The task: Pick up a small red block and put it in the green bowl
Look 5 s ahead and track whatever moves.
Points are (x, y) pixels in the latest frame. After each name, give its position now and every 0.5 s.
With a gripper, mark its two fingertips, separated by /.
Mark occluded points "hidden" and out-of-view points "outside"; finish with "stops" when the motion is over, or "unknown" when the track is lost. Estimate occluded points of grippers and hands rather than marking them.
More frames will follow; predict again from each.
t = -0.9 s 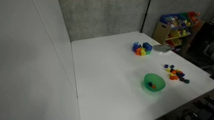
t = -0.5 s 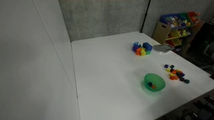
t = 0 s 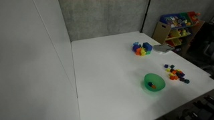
gripper: outside (211, 38)/(199, 42) (194, 50)/(185, 53) (187, 59)/(180, 63) (183, 60)/(177, 64) (174, 65)/(170, 71) (171, 71)/(168, 76) (169, 73)/(167, 78) (170, 74)/(168, 80) stops

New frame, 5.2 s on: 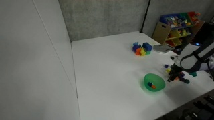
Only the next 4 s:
small red block: hidden hidden hidden (173, 78) (171, 77) (165, 75) (158, 73) (155, 79) (153, 84)
gripper: (170, 75)/(168, 81) (171, 76)/(170, 83) (173, 76)/(172, 82) (174, 77)/(174, 82) (172, 77)/(172, 79) (165, 72)/(164, 74) (159, 71)/(158, 73) (166, 69)/(162, 74) (186, 61)/(179, 66)

